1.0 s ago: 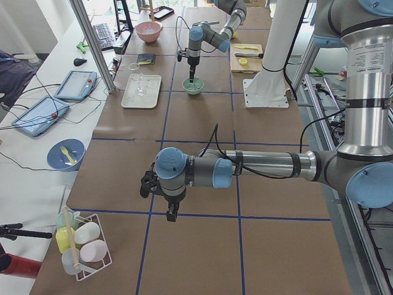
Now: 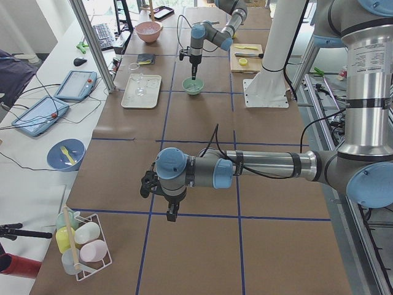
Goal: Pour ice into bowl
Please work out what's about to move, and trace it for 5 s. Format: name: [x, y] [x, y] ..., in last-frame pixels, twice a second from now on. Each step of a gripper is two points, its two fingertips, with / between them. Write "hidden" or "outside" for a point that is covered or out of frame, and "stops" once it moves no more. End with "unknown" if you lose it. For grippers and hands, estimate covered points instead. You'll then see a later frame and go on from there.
green bowl: [193, 86] [191, 72] [190, 57] [192, 47] [196, 45] [197, 47] stops
robot's right gripper: [193, 81]/[193, 81] [193, 76]/[193, 75] [189, 56]/[189, 56] [191, 43]/[191, 43] [198, 40]/[197, 40] [197, 43]/[197, 43] [197, 44]/[196, 44] [193, 37]/[192, 33] [192, 19]/[190, 13] [202, 9]/[201, 3] [205, 9]/[205, 4]

